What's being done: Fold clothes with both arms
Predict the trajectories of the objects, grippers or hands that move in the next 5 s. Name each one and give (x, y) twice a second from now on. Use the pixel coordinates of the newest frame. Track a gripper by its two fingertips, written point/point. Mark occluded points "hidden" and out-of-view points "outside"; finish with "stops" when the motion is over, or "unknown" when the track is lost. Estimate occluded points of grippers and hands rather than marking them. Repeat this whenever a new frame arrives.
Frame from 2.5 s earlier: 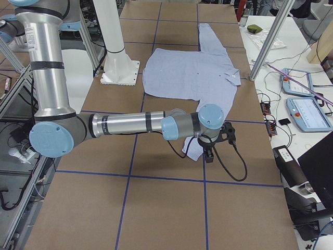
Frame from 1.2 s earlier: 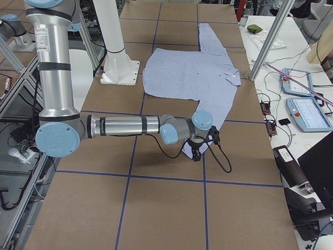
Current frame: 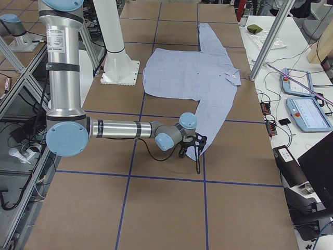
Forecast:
light blue shirt: (197, 80) (197, 79) (197, 78) (197, 77) (196, 75) (196, 73) stops
robot's left gripper: outside outside outside outside outside outside outside outside outside (192, 0)/(189, 4) (196, 11)/(195, 14)
robot's right gripper: (187, 146)/(183, 156) (186, 149)/(183, 153) (189, 139)/(189, 139) (202, 107)/(202, 107) (209, 78)/(209, 79) (210, 58)/(210, 58) (207, 52)/(207, 52) (205, 51)/(205, 51) (204, 48)/(203, 52) (205, 43)/(201, 53) (202, 48)/(197, 58)

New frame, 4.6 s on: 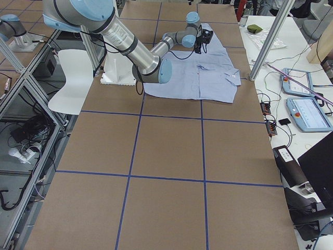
robot's left gripper: (192, 3)/(190, 6) (197, 14)/(197, 17) (200, 20)/(200, 23) (200, 22)/(201, 25) (201, 24)/(201, 26) (202, 25)/(202, 26) (209, 25)/(209, 25) (213, 33)/(213, 33) (211, 50)/(211, 50) (204, 65)/(204, 65) (200, 69)/(200, 69)
robot's right gripper: (205, 44)/(200, 54) (202, 49)/(197, 59) (202, 51)/(198, 61) (202, 52)/(198, 63) (202, 52)/(198, 63) (202, 52)/(198, 63) (201, 56)/(197, 67) (203, 67)/(199, 79) (205, 77)/(201, 89) (205, 81)/(201, 93) (205, 83)/(201, 95)

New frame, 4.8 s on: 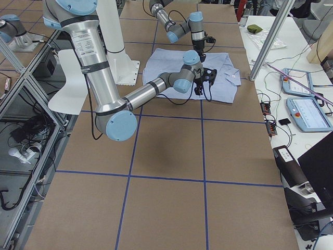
robot's left gripper: (201, 68)/(201, 68) (198, 68)/(201, 68) (190, 55)/(194, 55) (186, 49)/(189, 49) (186, 49)/(190, 50) (187, 50)/(190, 51) (187, 50)/(190, 51) (187, 50)/(190, 51) (187, 49)/(190, 51) (182, 45)/(186, 46) (169, 41)/(172, 44)
robot's right gripper: (206, 82)/(201, 94) (204, 83)/(199, 96) (188, 79)/(183, 90) (162, 80)/(154, 87) (153, 87)/(145, 93) (152, 88)/(145, 94) (150, 90)/(145, 94) (150, 90)/(144, 95) (147, 91)/(145, 92) stops

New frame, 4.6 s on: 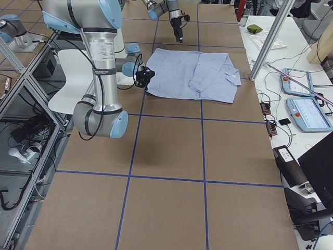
robot's left gripper: (179, 43)/(182, 44) (167, 42)/(169, 45) (161, 45)/(162, 48) (158, 47)/(159, 51) (157, 49)/(158, 52) (157, 51)/(157, 51) (155, 49)/(155, 49) (152, 45)/(152, 45) (155, 42)/(155, 42) (166, 34)/(166, 34) (170, 29)/(170, 29)
robot's right gripper: (147, 90)/(146, 90) (146, 91)/(146, 91) (146, 92)/(146, 92) (146, 92)/(145, 92) (146, 92)/(145, 92) (146, 91)/(146, 91) (146, 91)/(145, 91) (144, 91)/(144, 91) (151, 85)/(151, 85) (159, 79)/(159, 79) (168, 74)/(168, 74)

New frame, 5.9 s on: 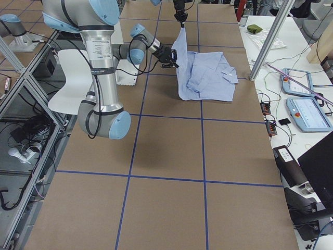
light blue shirt: (203, 74) (205, 74) (207, 74) (209, 74) stops
robot's left gripper: (183, 28)/(183, 28) (190, 31)/(190, 31) (201, 38)/(202, 38) (210, 41)/(210, 41) (215, 44)/(215, 44) (219, 47)/(219, 47) (219, 48)/(219, 48) (219, 48)/(219, 48) (220, 48)/(220, 48) (220, 48)/(222, 48) (221, 45)/(223, 45)
robot's right gripper: (179, 67)/(178, 67) (191, 71)/(191, 71) (204, 79)/(204, 79) (212, 85)/(212, 85) (217, 90)/(216, 90) (220, 92)/(220, 92) (223, 93)/(223, 93) (228, 94)/(228, 94) (228, 97)/(228, 97) (230, 94)/(227, 96) (223, 87)/(218, 91)

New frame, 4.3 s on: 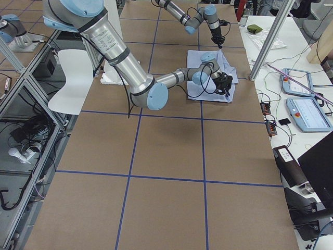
light blue shirt: (211, 76) (211, 76) (211, 76) (211, 76) (211, 76) (210, 76) (207, 77) (203, 78) (180, 86) (164, 91) (164, 91)
robot's left gripper: (220, 49)/(221, 49) (221, 46)/(223, 47) (220, 44)/(222, 44) (219, 43)/(221, 44) (219, 43)/(220, 43) (218, 43)/(220, 43) (218, 42)/(220, 42) (217, 41)/(219, 41) (204, 39)/(206, 39) (186, 46)/(188, 45) (175, 53)/(178, 53)
robot's right gripper: (229, 96)/(228, 96) (229, 89)/(225, 93) (207, 87)/(201, 91) (195, 94)/(189, 98) (191, 96)/(185, 100) (191, 96)/(188, 98) (192, 95)/(192, 95) (173, 90)/(173, 90) (135, 94)/(134, 94) (128, 87)/(123, 90) (156, 73)/(145, 80)

